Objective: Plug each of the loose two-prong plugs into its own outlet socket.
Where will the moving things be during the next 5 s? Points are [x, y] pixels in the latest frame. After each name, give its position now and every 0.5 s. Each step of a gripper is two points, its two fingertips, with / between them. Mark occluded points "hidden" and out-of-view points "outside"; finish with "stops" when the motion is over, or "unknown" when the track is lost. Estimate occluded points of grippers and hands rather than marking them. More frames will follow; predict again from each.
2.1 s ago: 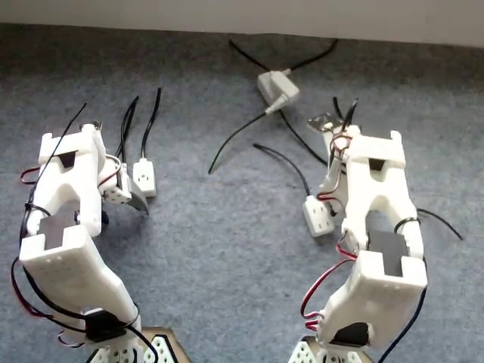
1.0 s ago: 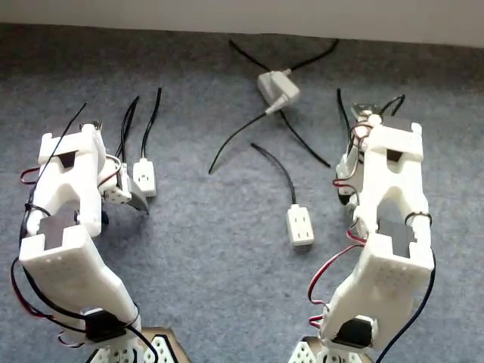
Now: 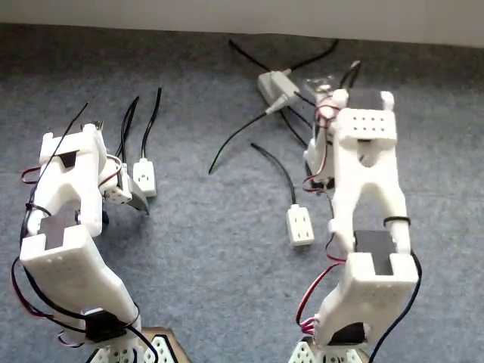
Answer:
white two-prong plug with black cord: [348, 155] [240, 216] [245, 236] [247, 244] [247, 244] [247, 244] [247, 244] [245, 244] [235, 239] [231, 232] [240, 223]
left gripper: [147, 214]/[105, 222] [147, 214]/[105, 222] [148, 209]/[102, 209] [184, 234]/[142, 214] [225, 244]/[207, 210] [231, 259]/[230, 221] [224, 260]/[239, 229] [234, 262]/[245, 237] [238, 247]/[244, 234] [239, 238]/[244, 223] [250, 231]/[249, 214]
right gripper: [330, 180]/[341, 178] [243, 246]/[253, 237] [262, 221]/[277, 212] [304, 224]/[317, 219] [349, 240]/[358, 238] [367, 250]/[375, 250] [371, 259]/[380, 258] [378, 262]/[385, 262] stops

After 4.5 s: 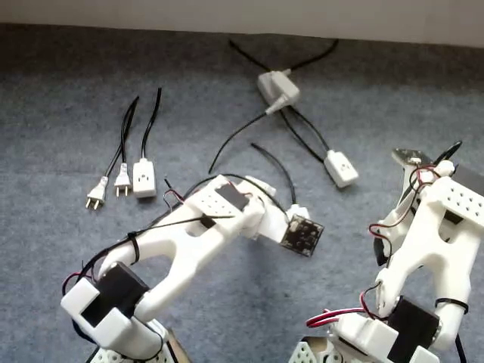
white two-prong plug with black cord: [231, 232] [240, 223] [249, 214] [258, 210] [255, 208] [250, 207] [248, 196] [258, 197] [270, 197] [276, 188] [278, 183]
left gripper: [239, 238]/[244, 223] [250, 231]/[249, 214] [260, 223]/[254, 205] [262, 222]/[254, 202] [254, 217]/[250, 202] [248, 214]/[246, 202] [248, 202]/[245, 191] [259, 203]/[254, 193] [270, 203]/[264, 195] [276, 194]/[269, 186] [279, 189]/[272, 182]
right gripper: [380, 264]/[387, 263] [380, 264]/[387, 263] [380, 264]/[387, 263] [380, 264]/[387, 263] [380, 264]/[387, 263] [380, 264]/[387, 263] [382, 260]/[389, 260] [382, 248]/[390, 249] [364, 236]/[371, 236] [350, 216]/[356, 215] [320, 208]/[325, 207]

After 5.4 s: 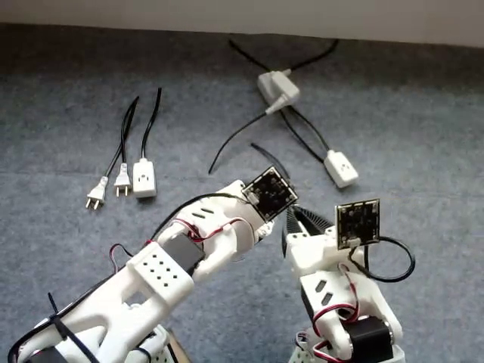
white two-prong plug with black cord: [282, 188] [287, 192] [290, 199] [287, 204] stops
left gripper: [282, 194]/[275, 186] [286, 199]/[280, 191] [289, 206]/[283, 197] [287, 210]/[281, 201] stops
right gripper: [289, 206]/[294, 205] [286, 204]/[292, 202] [302, 177]/[307, 175] [298, 172]/[302, 171] [299, 171]/[304, 170] [300, 171]/[305, 169] [301, 172]/[305, 170] [299, 176]/[303, 175] [301, 176]/[306, 175] [302, 177]/[306, 175] [322, 182]/[332, 180]

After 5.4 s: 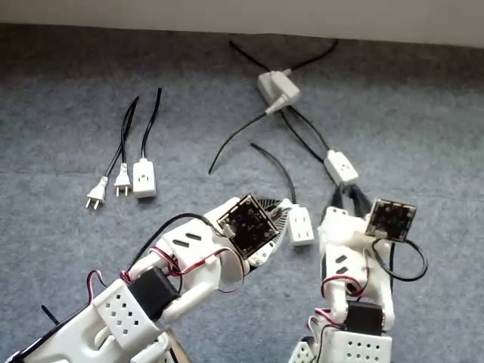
white two-prong plug with black cord: [284, 206] [296, 211] hidden hidden hidden hidden hidden hidden hidden hidden hidden
left gripper: [288, 209]/[281, 200] [299, 216]/[293, 207] [300, 226]/[296, 217] [300, 227]/[296, 217] [301, 224]/[296, 215] [301, 225]/[296, 215] [301, 227]/[296, 217] [302, 228]/[298, 219] [300, 227]/[296, 217] [297, 225]/[293, 215] [295, 223]/[290, 214]
right gripper: [339, 186]/[352, 185] [366, 225]/[373, 224] [371, 231]/[377, 230] stops

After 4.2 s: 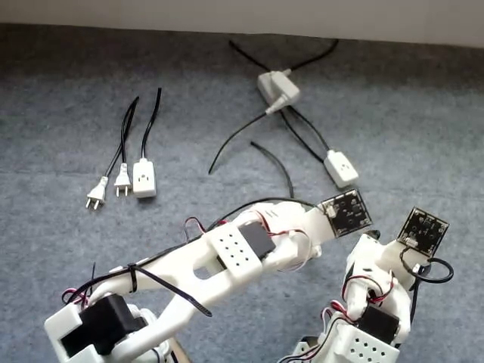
white outlet socket with black cord: [297, 221] [296, 220] [294, 219] [293, 218] [291, 216] [291, 216] [291, 215] [284, 211] [279, 211] [288, 209] [284, 210]
left gripper: [298, 225]/[294, 216] [296, 224]/[291, 214] [294, 223]/[289, 213] [292, 222]/[286, 213] [289, 224]/[285, 214] [287, 226]/[286, 215] [286, 230]/[286, 220] [278, 223]/[277, 213] [273, 220]/[271, 209] [285, 222]/[284, 211] [284, 233]/[280, 210]

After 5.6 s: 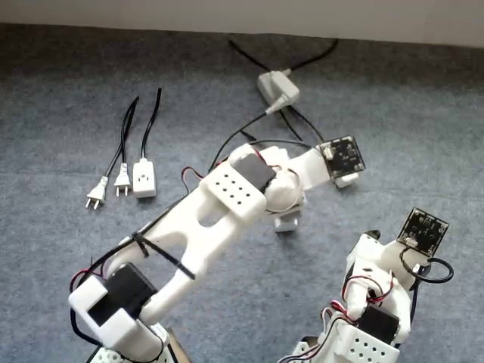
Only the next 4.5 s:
left gripper: [290, 220]/[274, 185] [284, 158]/[242, 136] [243, 196]/[196, 177] [203, 234]/[151, 219] [195, 242]/[141, 229] [196, 241]/[141, 229] [197, 240]/[141, 229] [198, 240]/[142, 229] stops
right gripper: [372, 232]/[378, 231] [361, 234]/[367, 234] [333, 238]/[339, 236] [305, 242]/[311, 239] [280, 247]/[287, 243] [272, 235]/[278, 232] [280, 230]/[286, 227] [289, 232]/[298, 228] [289, 235]/[301, 230] [286, 238]/[300, 232]

